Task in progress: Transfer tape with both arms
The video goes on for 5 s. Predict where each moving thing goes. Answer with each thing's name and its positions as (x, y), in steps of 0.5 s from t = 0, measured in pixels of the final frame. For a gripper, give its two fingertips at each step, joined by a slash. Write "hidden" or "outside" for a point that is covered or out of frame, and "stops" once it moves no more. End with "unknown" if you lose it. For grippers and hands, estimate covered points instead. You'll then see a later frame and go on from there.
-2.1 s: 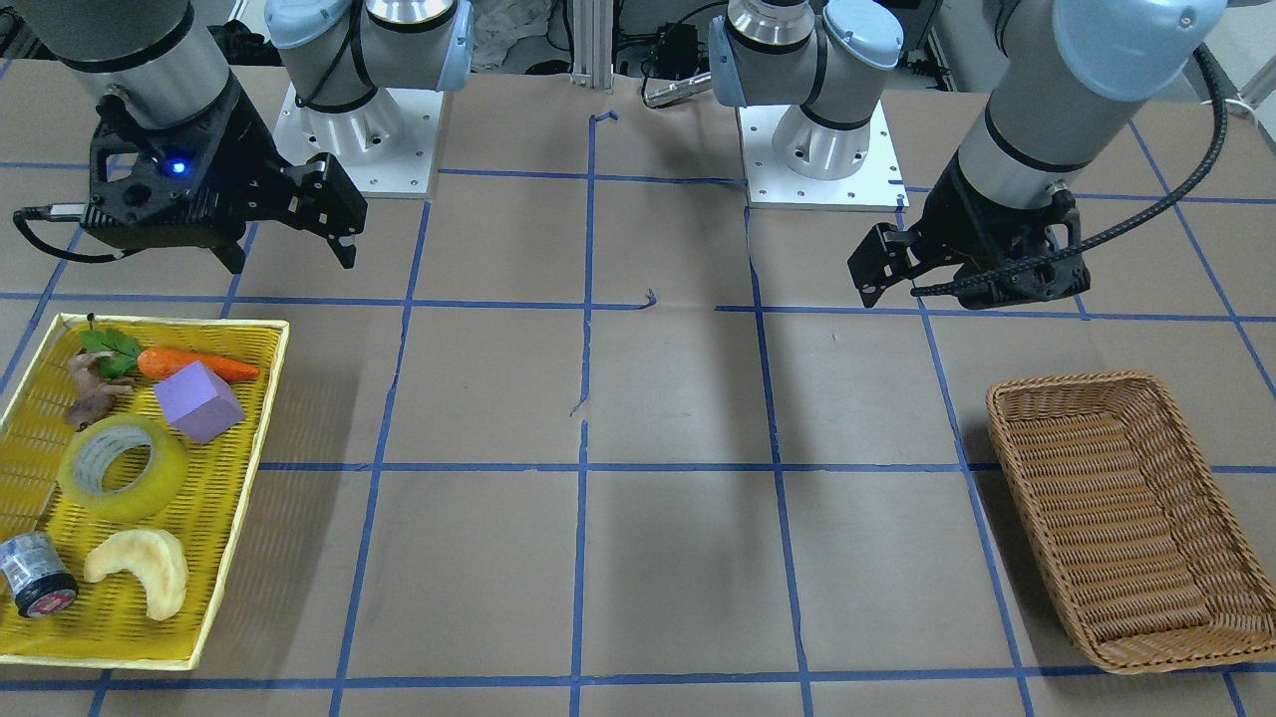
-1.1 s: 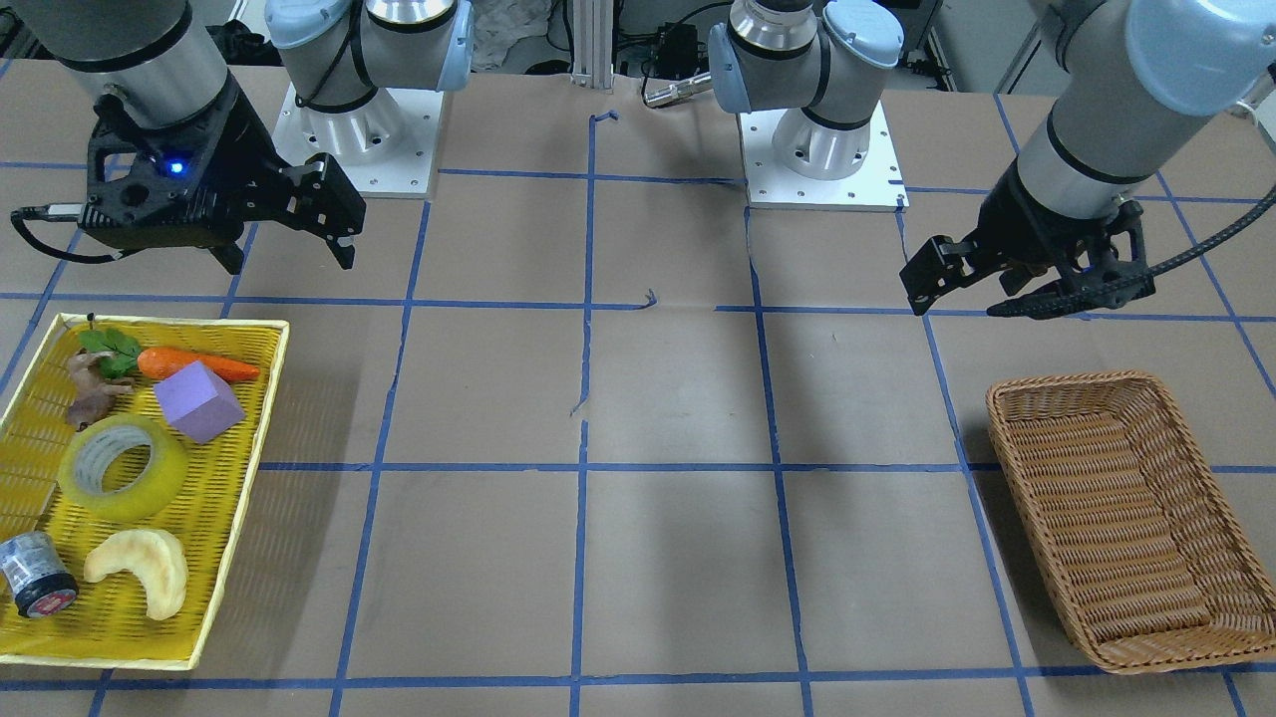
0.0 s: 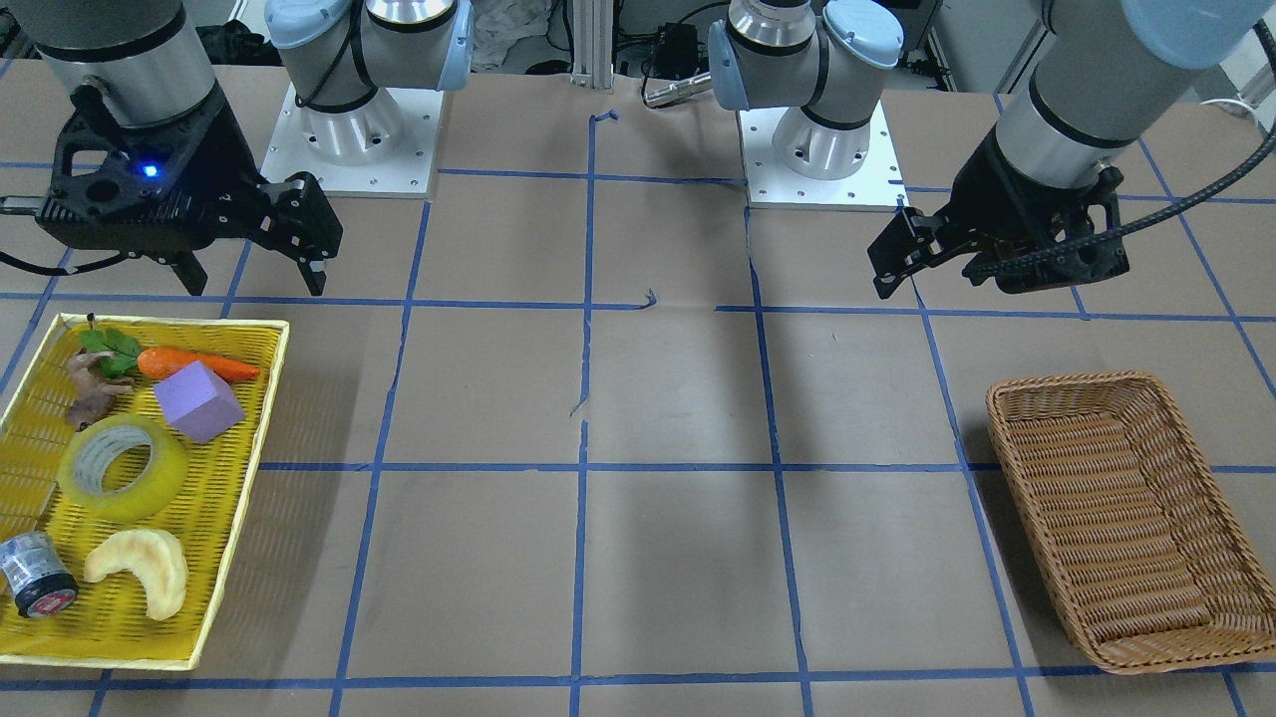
robot's left gripper: (969, 277)/(885, 290) (959, 249)/(866, 258) (938, 240)/(843, 247) (924, 244)/(831, 250) stops
robot's right gripper: (316, 288)/(208, 288) (316, 291)/(209, 292) (317, 290)/(209, 291) (317, 288)/(210, 289) (314, 285)/(206, 286) (220, 317)/(108, 325) (98, 391)/outside (94, 437)/(16, 474) (101, 460)/(31, 489) (88, 472)/(61, 483) (50, 476)/(31, 483)

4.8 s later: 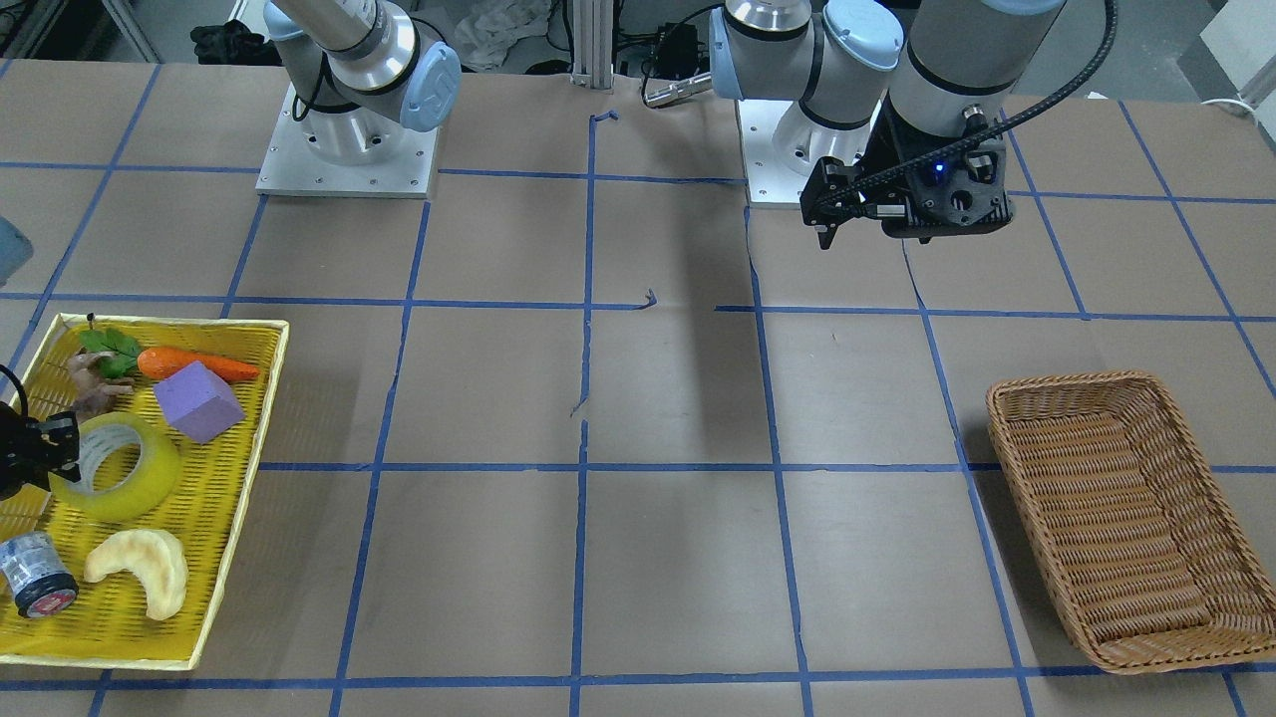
yellow tape roll: (120, 466) (149, 476) (252, 488) (473, 501) (514, 496) (556, 492) (570, 490) stops
robot's left gripper: (916, 237)/(827, 243) (916, 240)/(827, 246) (929, 248)/(842, 254) (986, 262)/(898, 268) (993, 265)/(906, 271) (999, 269)/(911, 276) (963, 300)/(871, 307) (816, 379)/(729, 382) (709, 433)/(628, 433) (656, 469)/(581, 469) (641, 476)/(574, 476)
robot's right gripper: (74, 475)/(55, 482) (34, 472)/(13, 478) (200, 488)/(178, 492) (455, 499)/(437, 502) (535, 485)/(518, 489) (556, 483)/(505, 494) (502, 455)/(411, 467) (374, 300)/(273, 300) (363, 244)/(264, 244) stops

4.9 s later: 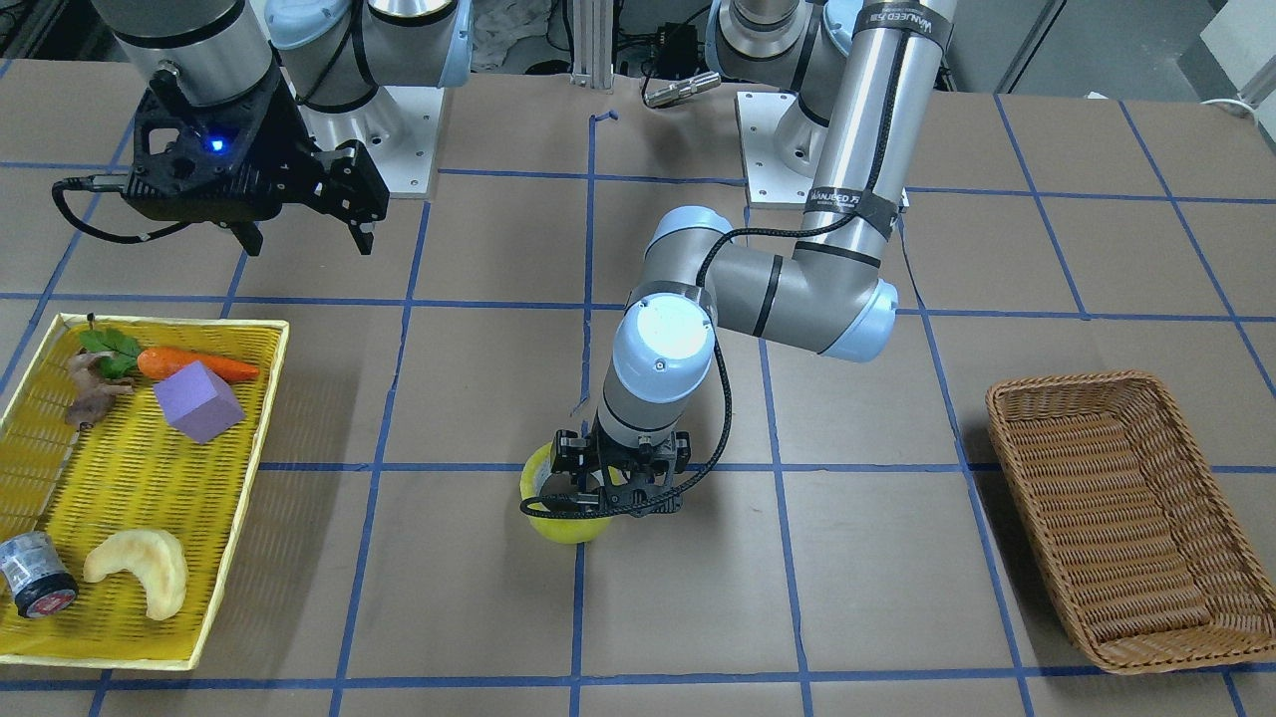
yellow tape roll: (570, 490) (560, 476) (728, 464) (921, 453) (1102, 443) (1130, 460) (1144, 472) (1137, 478) stops
robot's left gripper: (645, 476)/(576, 476) (609, 476)/(584, 475) (651, 470)/(633, 470) (904, 451)/(883, 450) (1172, 447)/(1151, 445) (1216, 464)/(1198, 464) (1194, 473)/(1176, 473) (1239, 440)/(1165, 443) (1229, 335)/(1141, 345) (1050, 305)/(950, 312) (954, 295)/(856, 297)

